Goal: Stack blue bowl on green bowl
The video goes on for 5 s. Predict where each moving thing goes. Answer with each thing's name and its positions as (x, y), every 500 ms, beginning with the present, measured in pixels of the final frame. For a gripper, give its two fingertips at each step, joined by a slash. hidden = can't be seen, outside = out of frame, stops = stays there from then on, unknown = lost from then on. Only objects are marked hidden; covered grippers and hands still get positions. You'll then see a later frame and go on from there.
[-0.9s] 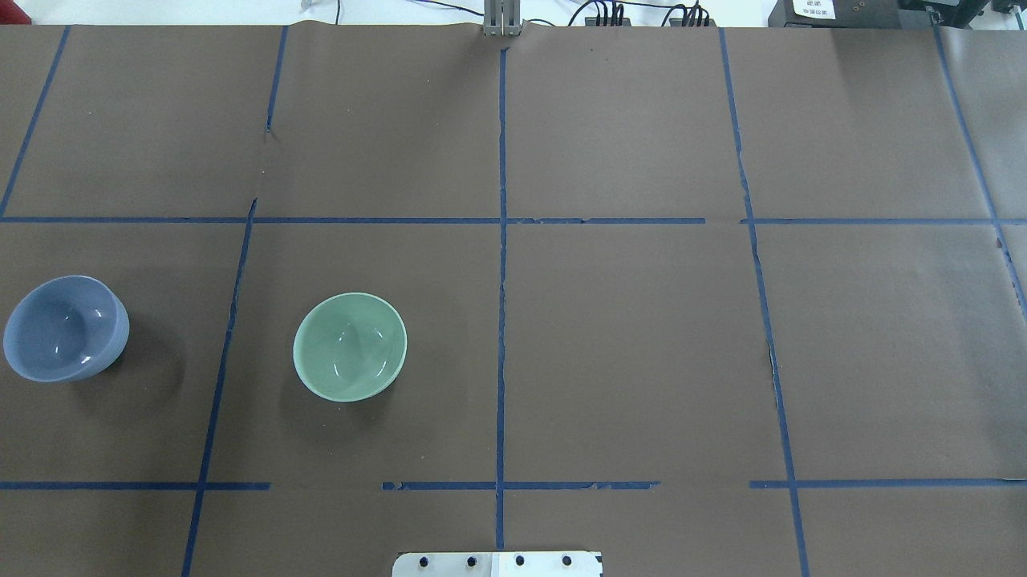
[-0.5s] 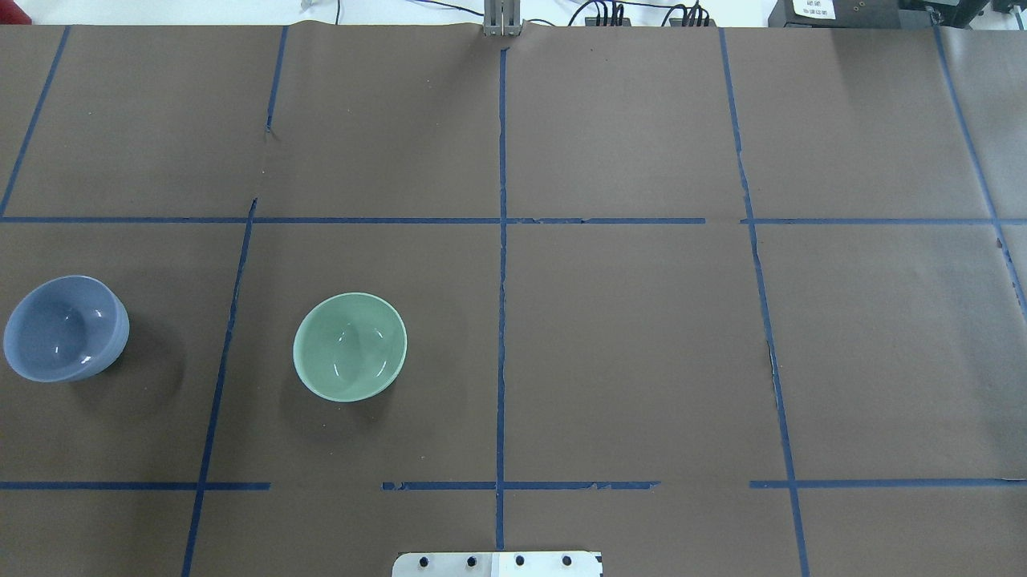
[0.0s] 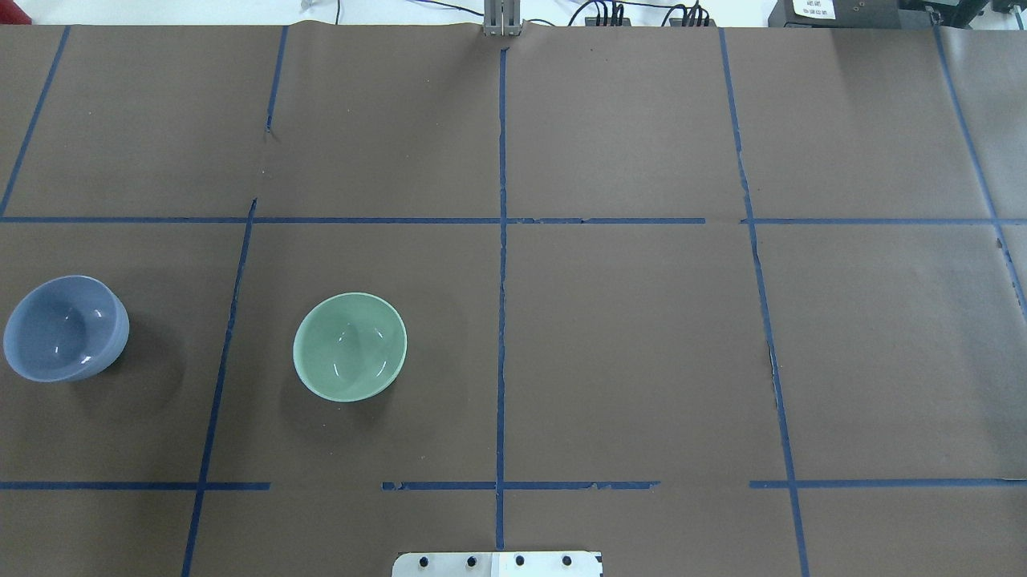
blue bowl: (66, 329) (66, 329) (66, 328) (69, 326) (73, 324) (118, 301) (232, 301) (318, 324) (341, 336) (346, 343) (347, 345)
black robot gripper: outside outside (17, 310)/(4, 325) (23, 312)/(11, 322) (30, 315)/(18, 320) (71, 297)/(61, 301) (181, 305)/(173, 309) (272, 328)/(264, 333) (301, 339)/(291, 344) (309, 345)/(297, 350) (310, 332)/(289, 345)

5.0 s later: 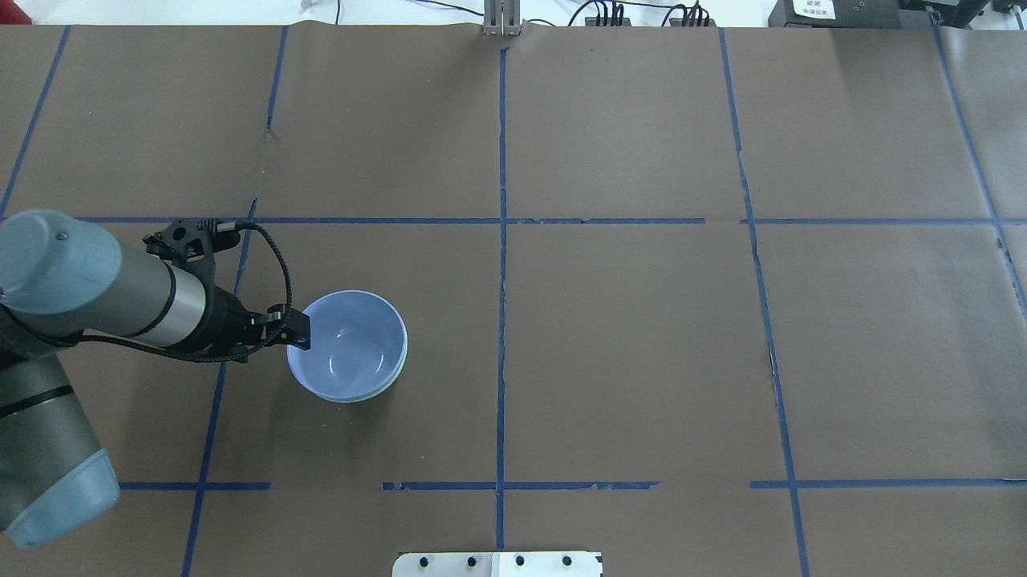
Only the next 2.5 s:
black robot gripper: (310, 332)/(289, 345) (77, 287)/(61, 287) outside outside outside outside

